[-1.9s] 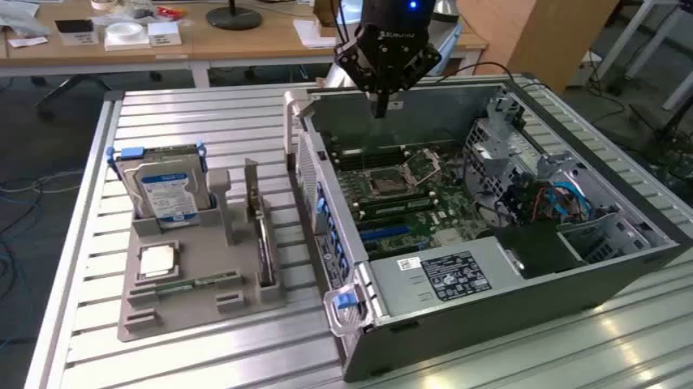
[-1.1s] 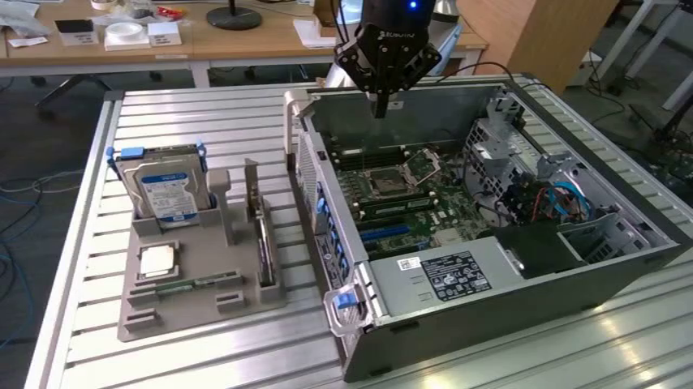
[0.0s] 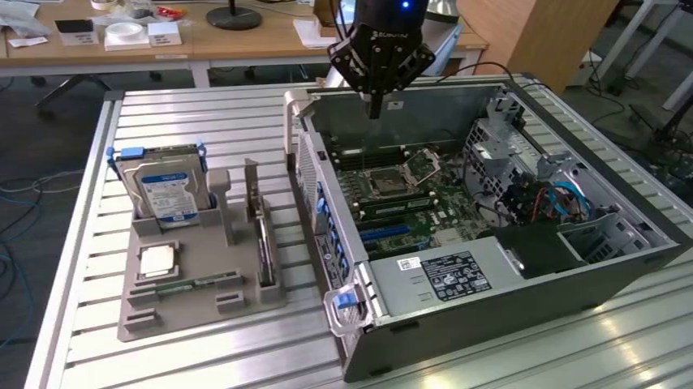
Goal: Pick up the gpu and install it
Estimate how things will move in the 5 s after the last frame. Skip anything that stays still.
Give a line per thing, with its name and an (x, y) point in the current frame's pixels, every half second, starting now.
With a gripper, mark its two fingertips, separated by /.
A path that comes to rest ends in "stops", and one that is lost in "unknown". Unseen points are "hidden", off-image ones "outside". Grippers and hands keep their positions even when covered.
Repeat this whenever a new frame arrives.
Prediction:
gripper: (370, 113)/(370, 113) (365, 114)/(365, 114) (361, 114)/(361, 114) (357, 115)/(357, 115) (353, 115)/(353, 115) (350, 115)/(350, 115) (347, 116)/(347, 116) (344, 116)/(343, 116) (339, 116)/(339, 116) (335, 117)/(334, 117) (328, 117)/(328, 117)

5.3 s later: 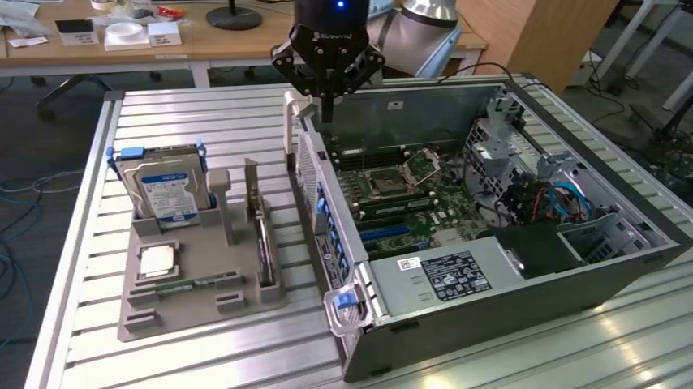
gripper: (325, 118)/(324, 118) (318, 118)/(317, 118) (309, 119)/(308, 119) (298, 120)/(298, 120) (286, 121)/(285, 121) (273, 122)/(272, 122) (261, 122)/(260, 122) (256, 123)/(255, 123) (256, 124)/(255, 124) (256, 130)/(256, 130) (257, 137)/(257, 137)

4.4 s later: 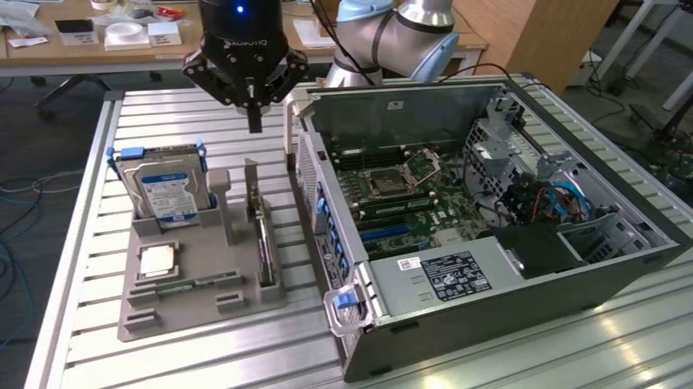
gripper: (256, 128)/(255, 128) (257, 136)/(257, 136) (258, 143)/(257, 143) (258, 149)/(258, 149) (259, 155)/(258, 155) (259, 160)/(258, 160) (256, 164)/(255, 164) stops

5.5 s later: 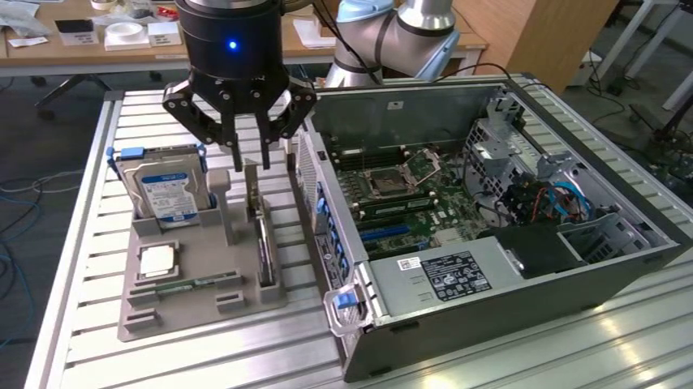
gripper: (262, 165)/(244, 167) (265, 165)/(241, 167) (265, 165)/(241, 167) (265, 165)/(241, 167) (265, 165)/(241, 167) (265, 165)/(241, 167) (265, 167)/(241, 169) (265, 167)/(241, 169) (266, 172)/(242, 174) (266, 177)/(243, 179) (267, 181)/(244, 183)

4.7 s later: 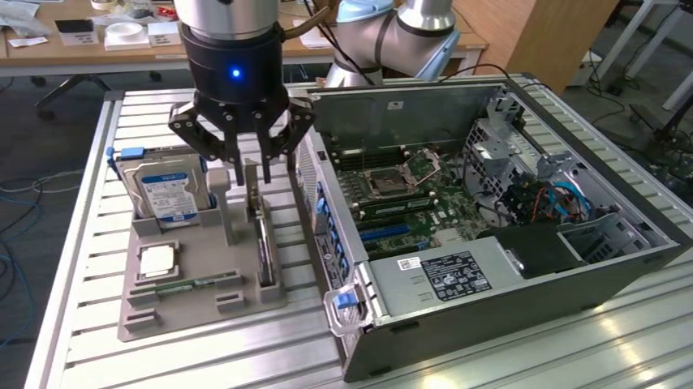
gripper: (266, 178)/(243, 181) (267, 181)/(244, 183) (267, 184)/(244, 186) (267, 184)/(244, 186) (267, 185)/(244, 187) (267, 186)/(244, 188) (267, 189)/(245, 191) (267, 194)/(245, 196) (268, 198)/(246, 201) stops

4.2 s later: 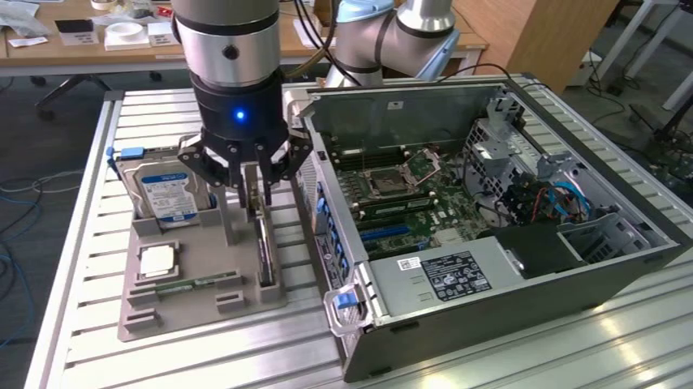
gripper: (268, 200)/(246, 202) (268, 200)/(246, 202) (268, 201)/(246, 203) (268, 206)/(247, 208) (268, 208)/(247, 211) (268, 208)/(247, 211) (268, 208)/(247, 211) (268, 208)/(247, 211) (269, 211)/(248, 213) (269, 215)/(248, 217) (269, 217)/(249, 219)

